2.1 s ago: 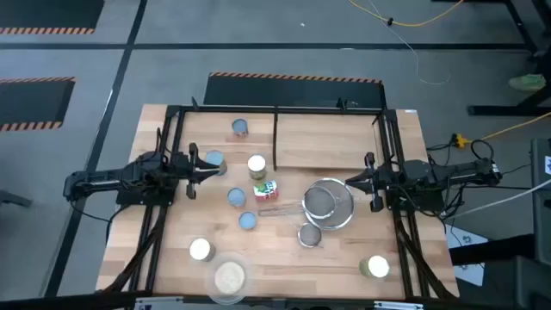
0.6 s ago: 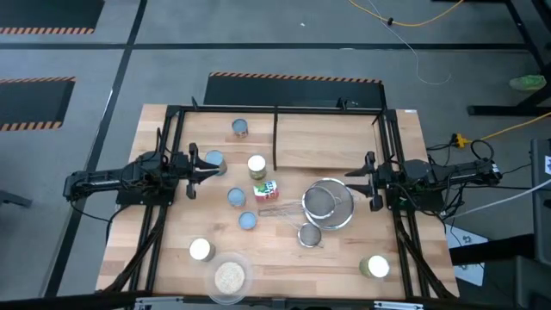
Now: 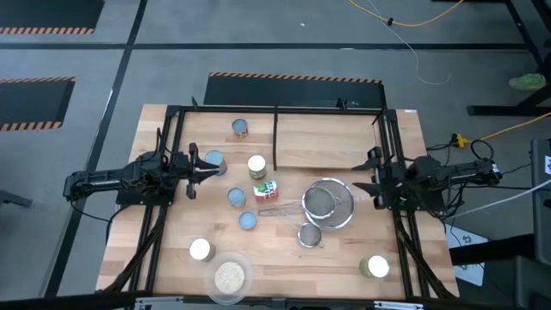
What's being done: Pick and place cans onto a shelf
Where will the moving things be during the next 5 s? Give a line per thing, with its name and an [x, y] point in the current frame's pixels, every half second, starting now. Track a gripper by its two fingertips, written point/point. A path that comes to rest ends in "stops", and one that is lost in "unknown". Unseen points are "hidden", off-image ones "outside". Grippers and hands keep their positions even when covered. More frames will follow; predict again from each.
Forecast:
green-labelled can: [375, 267] [375, 267] [375, 267] [375, 267] [375, 267] hidden [375, 267] [374, 266] [369, 260] [356, 239] [341, 205]
robot's right gripper: [354, 183]/[352, 169] [381, 176]/[375, 160] [359, 208]/[355, 197] [366, 246]/[367, 235] [374, 262]/[375, 249] [377, 262]/[378, 249] [376, 260]/[376, 251] [377, 256]/[377, 255] [372, 251]/[372, 251] [363, 230]/[363, 230] [347, 192]/[347, 192]

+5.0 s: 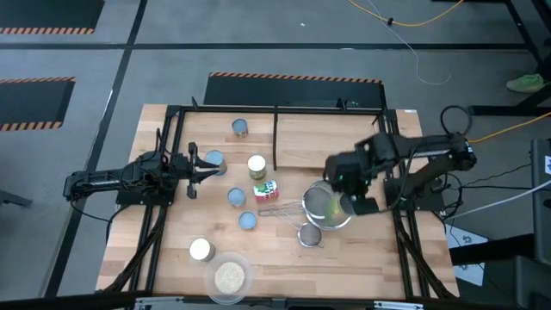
green-labelled can: [341, 205] [343, 150] [360, 123] [363, 123] [362, 126] stops
robot's right gripper: [347, 192]/[347, 192] [356, 138]/[356, 138] [370, 113]/[370, 113] [371, 112]/[371, 112] [369, 115]/[369, 115] [368, 117]/[368, 117] [366, 119]/[366, 118] [366, 120]/[367, 117] [366, 119]/[367, 115] [355, 122]/[356, 118] [333, 138]/[332, 133]

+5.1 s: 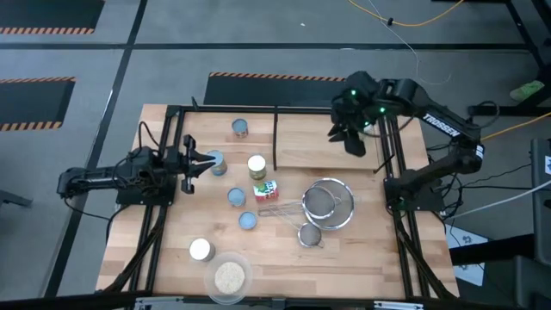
blue and orange can: [216, 163] [216, 163] [216, 163] [216, 163] [216, 163] [216, 163] [216, 163] [219, 165] [230, 173] [244, 184] [254, 195]
robot's left gripper: [215, 158]/[215, 162] [227, 156]/[227, 160] [222, 156]/[223, 159] [220, 166]/[221, 169] [219, 164]/[221, 170] [218, 161]/[221, 168] [217, 163]/[219, 168] [219, 165]/[219, 166] [232, 169]/[232, 169] [239, 186]/[239, 186] [246, 196]/[246, 196]
robot's right gripper: [329, 142]/[328, 137] [314, 164]/[311, 158] [306, 182]/[304, 177] [306, 184]/[304, 179] [305, 184]/[304, 179] [306, 184]/[304, 179] [305, 184]/[304, 179] [305, 184]/[304, 179] [299, 181]/[297, 176] [284, 172]/[282, 166] [272, 179]/[269, 173]

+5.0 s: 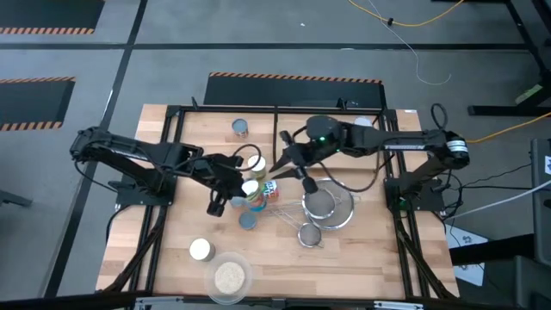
blue and orange can: [254, 195] [255, 197] [257, 198] [256, 199] [254, 200] [252, 201] [253, 200] [259, 200] [278, 194] [298, 184] [318, 169]
robot's right gripper: [272, 179]/[269, 173] [261, 194]/[258, 189] [259, 198]/[255, 193] [260, 200]/[257, 195] [260, 200]/[258, 196] [260, 199]/[259, 198] [260, 199]/[260, 199] [268, 199]/[268, 199] [283, 191]/[283, 191] [303, 184]/[303, 184] [326, 181]/[326, 181]

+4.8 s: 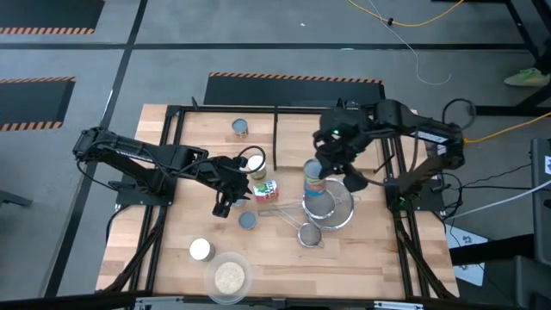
blue and orange can: [314, 177] [324, 158] [331, 132] [337, 127] stops
robot's left gripper: [252, 194]/[251, 198] [252, 194]/[251, 198] [253, 194]/[252, 198] [253, 194]/[252, 198] [253, 194]/[252, 198] [253, 194]/[252, 198] [253, 194]/[252, 198] [253, 194]/[252, 198] [256, 190]/[255, 195] [265, 178]/[264, 182] [264, 175]/[264, 179]
robot's right gripper: [321, 179]/[321, 179] [328, 158]/[328, 158] [333, 134]/[333, 134] [337, 129]/[337, 129] [336, 131]/[336, 130] [336, 132]/[336, 130] [336, 133]/[336, 128] [335, 128]/[335, 122] [326, 130]/[325, 125] [319, 160]/[316, 154] [318, 174]/[314, 168]

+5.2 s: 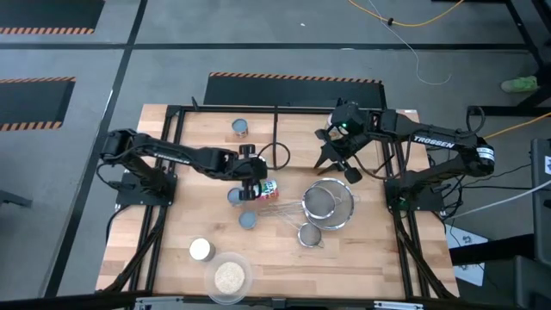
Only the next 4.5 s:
green-labelled can: [257, 168] [257, 168] [257, 168] [257, 168] [255, 171] [263, 185] [267, 194] stops
robot's left gripper: [261, 171]/[261, 175] [258, 169]/[258, 173] [256, 171]/[257, 172] [256, 172]/[256, 172] [255, 176]/[255, 176] [258, 186]/[258, 186] [262, 197]/[262, 197] [262, 196]/[262, 196] [262, 196]/[262, 196] [264, 189]/[264, 189]
robot's right gripper: [318, 175]/[314, 169] [318, 175]/[314, 169] [318, 175]/[314, 169] [318, 175]/[314, 169] [318, 174]/[314, 169] [304, 169]/[301, 163] [285, 183]/[281, 177] [273, 192]/[270, 187] stops

